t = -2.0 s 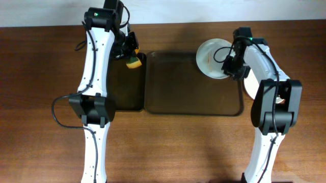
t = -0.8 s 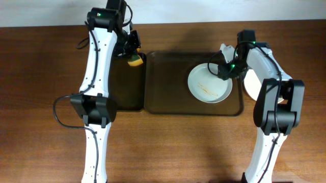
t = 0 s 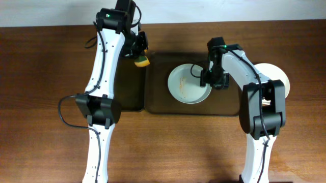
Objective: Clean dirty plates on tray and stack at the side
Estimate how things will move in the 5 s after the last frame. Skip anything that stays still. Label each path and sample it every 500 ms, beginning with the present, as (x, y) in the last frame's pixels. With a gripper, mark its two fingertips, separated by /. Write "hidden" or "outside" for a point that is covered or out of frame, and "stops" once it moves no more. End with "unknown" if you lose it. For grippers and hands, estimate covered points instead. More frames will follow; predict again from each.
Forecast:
white plate with orange stain: (190, 83) (187, 85) (187, 82) (186, 82) (187, 82) (187, 82) (188, 82) (206, 78) (216, 74) (235, 82) (256, 97)
green and yellow sponge: (141, 58) (156, 66) (175, 81) (173, 80) (178, 89) (182, 96) (170, 78) (142, 52) (143, 54) stops
robot's left gripper: (144, 54)/(144, 54) (159, 63)/(159, 63) (180, 82)/(180, 82) (169, 80)/(169, 80) (187, 75)/(187, 75) (189, 97)/(189, 97) (171, 77)/(171, 77) (143, 47)/(143, 47) (145, 50)/(145, 50) (145, 50)/(145, 50) (142, 50)/(142, 50)
robot's right gripper: (203, 87)/(217, 89) (207, 85)/(207, 85) (207, 86)/(208, 86) (207, 86)/(207, 86) (207, 86)/(207, 86) (207, 86)/(207, 86) (207, 86)/(207, 86) (230, 74)/(230, 74) (235, 65)/(235, 65) (278, 75)/(279, 75) (268, 91)/(278, 96)

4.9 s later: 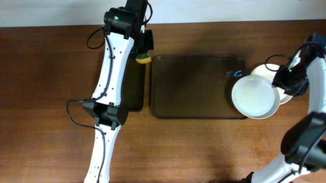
white plate with orange stain: (256, 97) (256, 97) (213, 85) (212, 85) (226, 80) (276, 78) (278, 81) (272, 83) stops
green and yellow sponge: (143, 55) (138, 55) (138, 55) (138, 55) (138, 54) (139, 54) (140, 54) (130, 59) (125, 80) stops
robot's left gripper: (145, 50)/(145, 50) (138, 50)/(138, 50) (138, 51)/(138, 51) (138, 50)/(138, 50) (139, 49)/(139, 49) (139, 49)/(139, 49) (140, 48)/(140, 48) (131, 54)/(131, 54) (122, 76)/(138, 76) (116, 47)/(141, 42) (116, 47)/(141, 42)
robot's right gripper: (274, 86)/(284, 92) (278, 99)/(286, 106) (234, 94)/(235, 94) (229, 88)/(238, 88) (229, 91)/(229, 91) (302, 94)/(302, 94) (285, 91)/(291, 96) (245, 61)/(257, 65) (235, 65)/(248, 68) (245, 74)/(274, 79) (232, 58)/(264, 53)

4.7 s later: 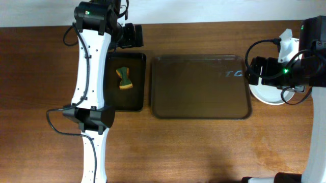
robot's left gripper: (116, 47)/(141, 42) (116, 47)/(141, 43) (116, 47)/(141, 43) (116, 47)/(141, 43) (98, 15)/(129, 12) (80, 99)/(110, 102) (87, 115)/(115, 119) stops
robot's right gripper: (245, 75)/(275, 80) (232, 77)/(265, 69) (220, 117)/(246, 109) stops

